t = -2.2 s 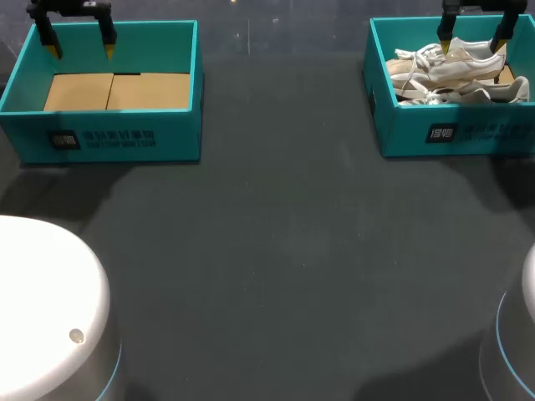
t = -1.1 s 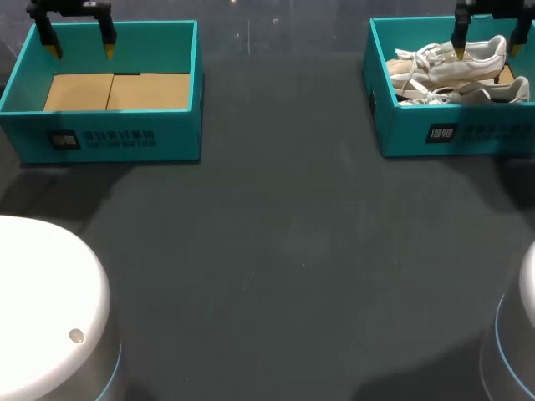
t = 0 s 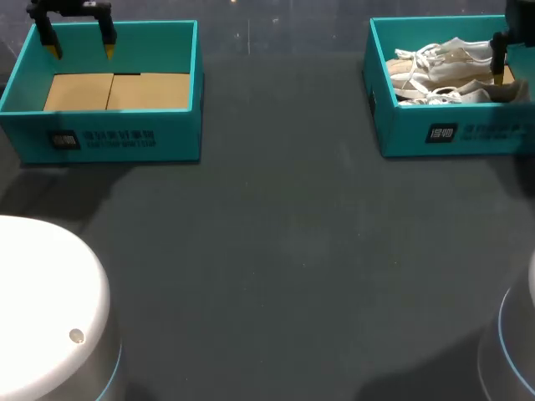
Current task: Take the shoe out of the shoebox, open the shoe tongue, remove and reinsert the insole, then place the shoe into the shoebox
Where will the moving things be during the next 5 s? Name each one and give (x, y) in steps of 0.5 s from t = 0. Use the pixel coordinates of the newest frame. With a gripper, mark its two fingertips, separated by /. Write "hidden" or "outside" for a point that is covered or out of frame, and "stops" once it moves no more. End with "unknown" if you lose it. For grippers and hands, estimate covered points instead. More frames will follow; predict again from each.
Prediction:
white sneaker: (463, 105) (463, 105) (463, 105) (463, 105) (463, 105) (464, 104) (469, 92) (476, 69) (479, 44) (436, 84) (393, 123)
robot's right gripper: (501, 85)/outside (506, 96)/outside (510, 103)/(533, 101) (510, 102)/outside (510, 110)/outside (520, 110)/(528, 109) (531, 93)/outside outside outside outside (484, 95)/(491, 94)

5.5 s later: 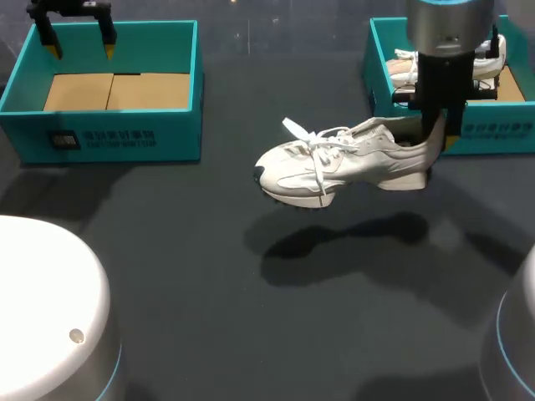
white sneaker: (349, 162) (340, 187) (316, 213) (300, 239) (297, 256) (294, 263) stops
black insole with blue edge: (351, 165) (342, 189) (318, 214) (302, 240) (297, 256) (295, 263) stops
robot's right gripper: (434, 147)/(441, 147) (440, 161)/(446, 161) (405, 201)/(412, 201) (383, 229)/(389, 230) (380, 247)/(386, 248) (374, 255)/(379, 255) (367, 256)/(379, 257) (337, 239)/(385, 243) (351, 226)/(401, 215) (390, 240)/(429, 215) (422, 248)/(435, 216)

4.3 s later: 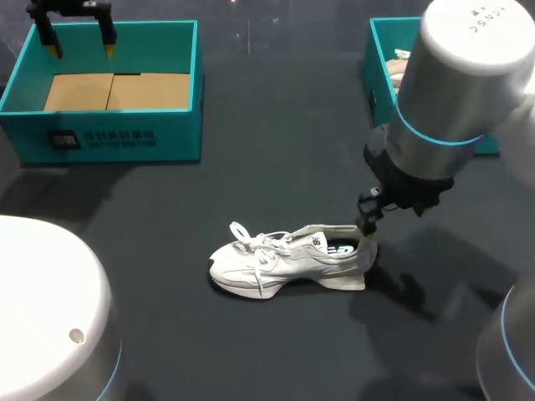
robot's right gripper: (367, 235)/(412, 215) (412, 244)/(438, 214) (447, 260)/(439, 227) (459, 267)/(440, 226) (449, 274)/(440, 234) (442, 273)/(441, 235) (430, 276)/(430, 238) (405, 272)/(405, 235) (382, 274)/(382, 236) (365, 279)/(364, 240) (352, 279)/(349, 240)

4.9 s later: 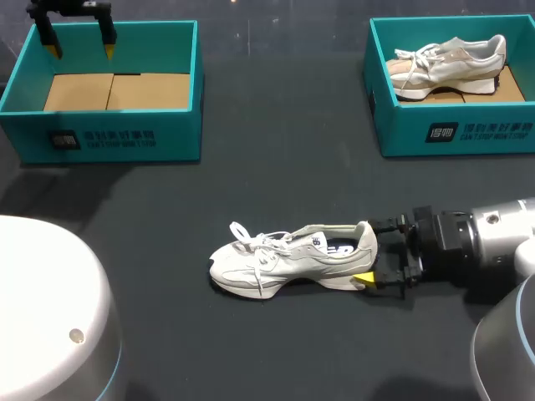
robot's left gripper: (64, 57)/(108, 56) (64, 57)/(108, 56) (64, 57)/(108, 56) (64, 57)/(108, 56) (71, 55)/(115, 53) (123, 80)/(173, 82) (135, 93)/(186, 95) (191, 148)/(244, 153) (223, 171)/(275, 177) (255, 195)/(304, 203) (287, 215)/(334, 224)
robot's right gripper: (354, 279)/(351, 240) (343, 281)/(338, 242) (338, 280)/(334, 245) stops

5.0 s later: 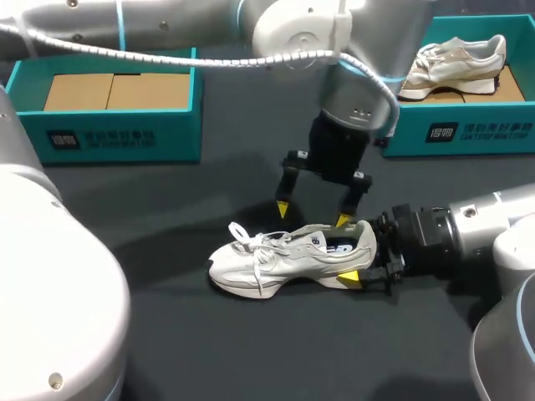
robot's left gripper: (287, 215)/(334, 224) (293, 226)/(332, 236) (288, 234)/(317, 245) (287, 237)/(305, 244) (286, 237)/(288, 238) (249, 228)/(251, 228) (229, 239)/(232, 239) (204, 244)/(229, 249) (214, 225)/(237, 232) (237, 187)/(257, 199) (264, 189)/(264, 189)

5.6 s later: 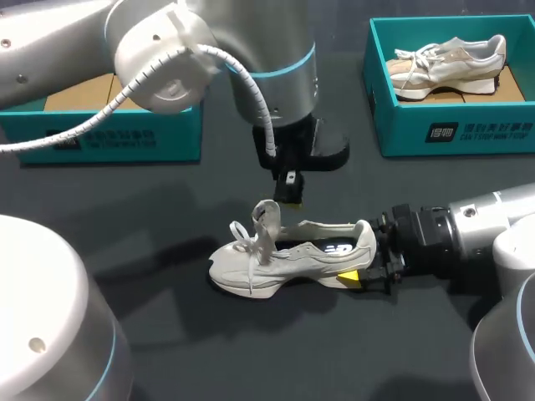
black insole with blue edge: (293, 261) (293, 261) (293, 261) (293, 261) (293, 262) (294, 263) (294, 259) (295, 254) (296, 251) (298, 247) (300, 244)
robot's left gripper: (296, 208)/(296, 208) (305, 221)/(305, 221) (319, 233)/(319, 233) (319, 255)/(319, 255) (309, 266)/(309, 268) (315, 260)/(314, 276) (316, 259)/(316, 260) (311, 242)/(312, 243) (305, 236)/(305, 237) (310, 227)/(310, 228) (311, 223)/(311, 224)

